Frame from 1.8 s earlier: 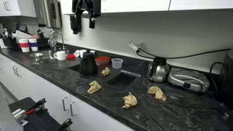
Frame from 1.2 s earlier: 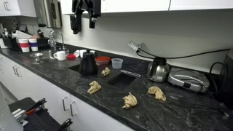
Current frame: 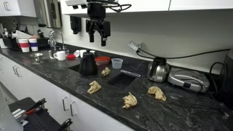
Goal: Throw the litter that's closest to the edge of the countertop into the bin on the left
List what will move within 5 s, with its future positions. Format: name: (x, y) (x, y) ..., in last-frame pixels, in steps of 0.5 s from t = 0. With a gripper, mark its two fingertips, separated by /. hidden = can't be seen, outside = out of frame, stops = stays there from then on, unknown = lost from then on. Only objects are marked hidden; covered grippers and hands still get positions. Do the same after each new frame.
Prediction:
crumpled brown paper towel: (94, 87) (94, 87) (94, 87) (94, 87) (94, 87) (94, 87) (94, 87) (94, 87) (95, 87) (99, 82) (106, 71)
gripper: (104, 45)/(93, 42) (99, 54)/(89, 51) (92, 73)/(83, 68) (93, 74)/(83, 69) (94, 81)/(85, 76) (97, 87)/(87, 82) (103, 88)/(93, 84) (102, 89)/(98, 87) (101, 89)/(100, 89) (105, 85)/(105, 85) (112, 71)/(112, 71)

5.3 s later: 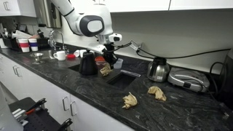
crumpled brown paper towel: (106, 69) (98, 60) (81, 47) (70, 44) (60, 44) (55, 44) (55, 44) (56, 44) (64, 51) (72, 57) (77, 63)
gripper: (112, 68)/(112, 68) (104, 60)/(104, 60) (87, 46)/(87, 46) (84, 44)/(84, 44) (67, 39)/(67, 39) (61, 49)/(61, 49) (61, 47)/(61, 47) (60, 42)/(60, 42) (66, 50)/(66, 50) (75, 57)/(75, 57) (79, 62)/(78, 63)

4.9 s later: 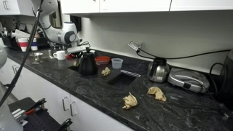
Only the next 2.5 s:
gripper: (78, 61)/(78, 61) (80, 62)/(77, 63) (80, 62)/(77, 63) (77, 60)/(70, 61) (77, 55)/(67, 57) (81, 59)/(69, 61)

